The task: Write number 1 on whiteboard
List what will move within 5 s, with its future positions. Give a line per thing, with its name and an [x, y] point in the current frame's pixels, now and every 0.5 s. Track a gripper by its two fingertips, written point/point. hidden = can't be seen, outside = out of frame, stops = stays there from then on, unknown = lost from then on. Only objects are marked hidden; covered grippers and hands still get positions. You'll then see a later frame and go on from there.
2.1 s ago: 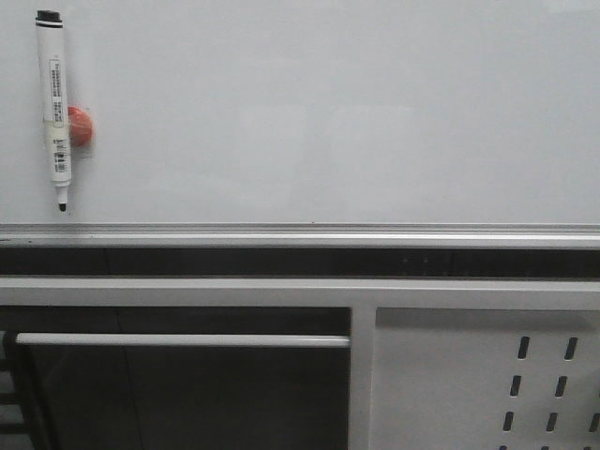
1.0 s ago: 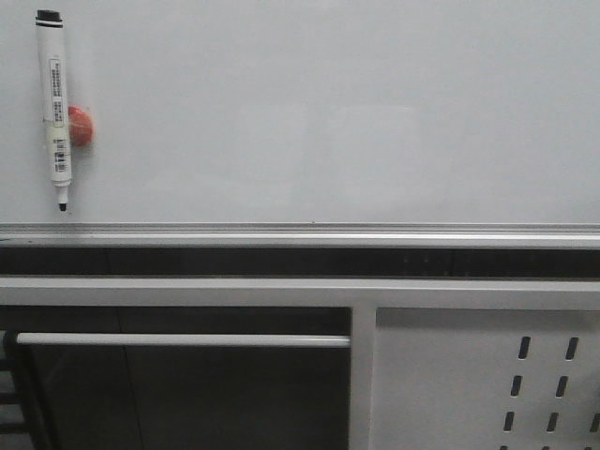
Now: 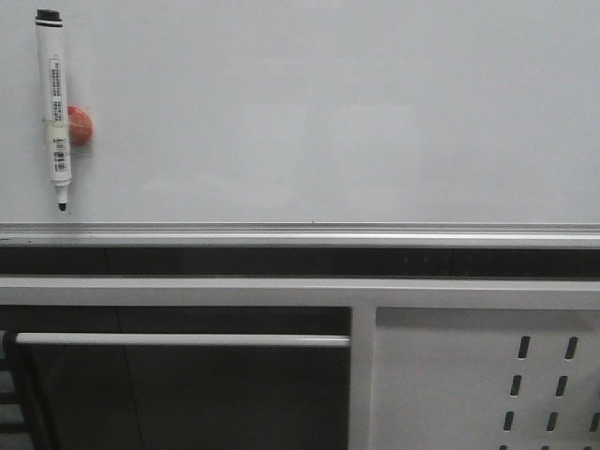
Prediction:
white marker with red magnet: [59, 112] [59, 112] [59, 112] [59, 112] [59, 112] [65, 118] [72, 124] [110, 159] [155, 202] [191, 211] [220, 196]
left gripper: outside outside [21, 31]/[0, 42] [2, 114]/[0, 127] [77, 196]/[33, 242] [86, 194]/[35, 254] [96, 192]/[38, 266] [108, 206]/[74, 270] [121, 225]/[119, 273] [144, 222]/[155, 266] [172, 205]/[185, 252]
right gripper: outside outside outside outside outside outside outside outside [344, 133]/[427, 131] [313, 140]/[399, 139] [261, 151]/[352, 151]

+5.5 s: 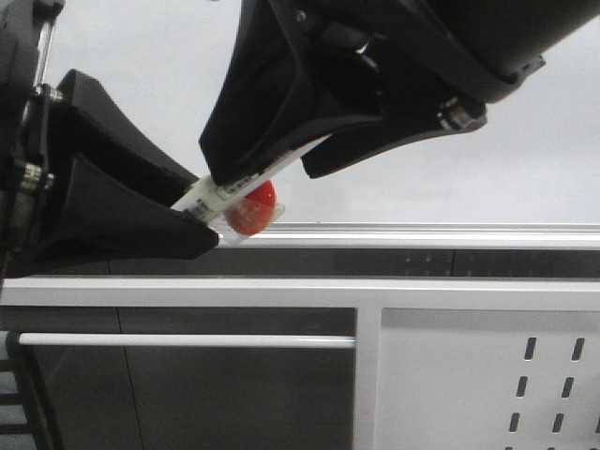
white marker with red magnet: [249, 182] [281, 157] [322, 111] [396, 18] [437, 53] hidden hidden [508, 0] [431, 0] [421, 2] [418, 16]
left gripper: [201, 188]/[216, 239] [200, 148]/[215, 216] [166, 98]/[181, 173] [30, 23]/[51, 75] outside outside outside outside outside outside outside
right gripper: [209, 162]/[306, 164] [248, 137]/[316, 135] [279, 116]/[323, 112] outside [441, 33]/[487, 28] outside outside outside outside [420, 0]/[450, 3] [419, 11]/[449, 17]

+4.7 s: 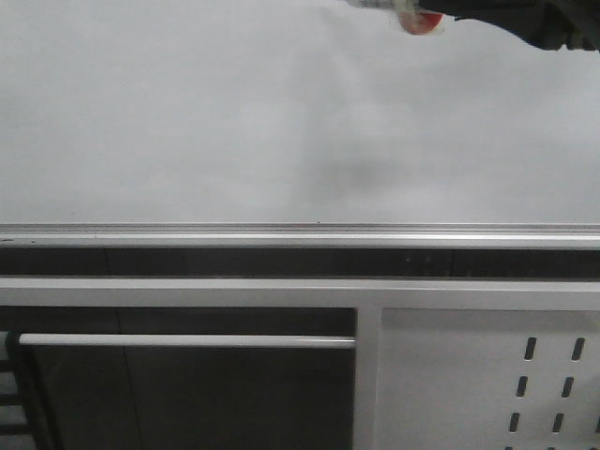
white marker with red magnet: [417, 3] [418, 25] [405, 78] [399, 115] [393, 152] [372, 167] [347, 175] [303, 159] [244, 126] [186, 93] [158, 82]
left gripper: outside outside outside outside outside outside [14, 82]/[19, 167] [24, 84]/[28, 173] [40, 87]/[43, 184] [57, 90]/[59, 195] [62, 91]/[63, 198]
right gripper: [420, 0]/[450, 3] [419, 19]/[448, 26] [401, 68]/[436, 82] [393, 106]/[432, 124] [384, 143]/[427, 165] [360, 151]/[403, 167] [332, 152]/[373, 158] [279, 132]/[325, 138] [210, 98]/[265, 109] [140, 65]/[204, 81] [108, 55]/[175, 72]

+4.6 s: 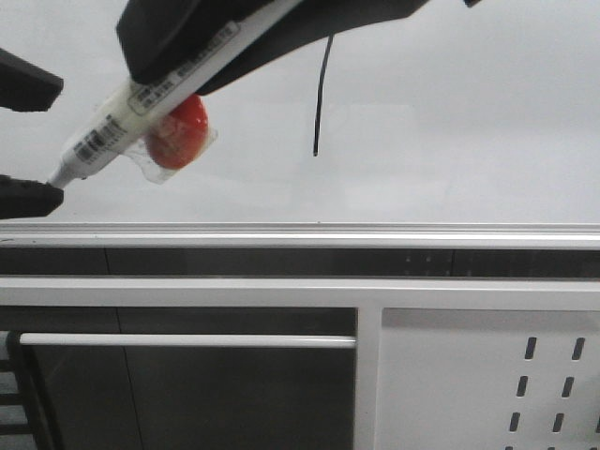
white marker with red magnet: [174, 86] [154, 81] [133, 76] [129, 74] [129, 72] [123, 76] [79, 73] [19, 58] [2, 65] [6, 58] [10, 27]
left gripper: [60, 91]/[62, 197] [63, 91]/[63, 198] [65, 91]/[64, 199] [63, 98]/[63, 187] [59, 107]/[62, 173] [52, 120]/[57, 169] [19, 131]/[30, 172] [0, 141]/[5, 155] outside outside [28, 84]/[62, 67]
right gripper: [127, 58]/[192, 75] [103, 54]/[171, 72] [80, 50]/[150, 68] [71, 50]/[145, 69] [65, 51]/[145, 70] [30, 27]/[166, 53] [155, 0]/[208, 24] [309, 33]/[387, 52] [407, 172]/[472, 166] [416, 270]/[469, 272] [429, 287]/[479, 287]

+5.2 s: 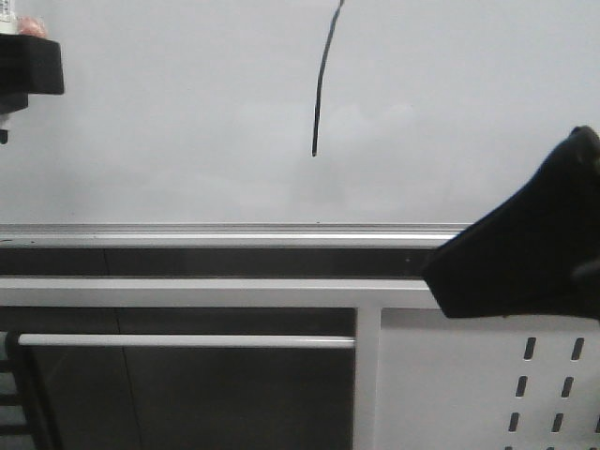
white marker with red magnet: [11, 14] [14, 19] [7, 11] [11, 11] [29, 7] [47, 2] [43, 0] [41, 0] [37, 0] hidden hidden
left gripper: [28, 84]/[62, 67] [31, 92]/[67, 82] [23, 80]/[59, 74] [26, 82]/[64, 76] [45, 50]/[83, 50] [63, 17]/[102, 24] [38, 2]/[67, 11] [14, 3]/[43, 11] [23, 0]/[58, 0] outside outside
right gripper: [434, 294]/[483, 292] [454, 320]/[502, 319] [438, 301]/[487, 298] [583, 108]/[598, 117] outside outside outside outside outside outside outside

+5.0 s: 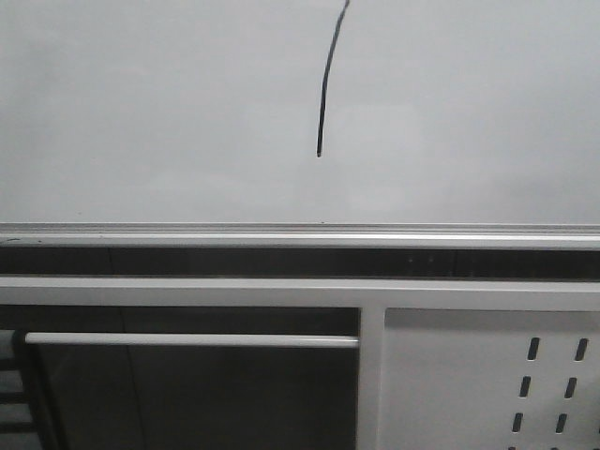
white marker with red magnet: hidden [0, 2] [4, 30] [36, 61] [76, 82] [92, 99] [102, 99] [93, 98] [84, 98] [91, 111] [103, 125]
left gripper: outside outside [3, 122]/[22, 126] [40, 132]/[48, 149] [92, 151]/[86, 185] [111, 165]/[112, 198] [131, 166]/[137, 196] [127, 165]/[129, 191] [124, 164]/[121, 186] [126, 175]/[127, 191] [130, 185]/[138, 194]

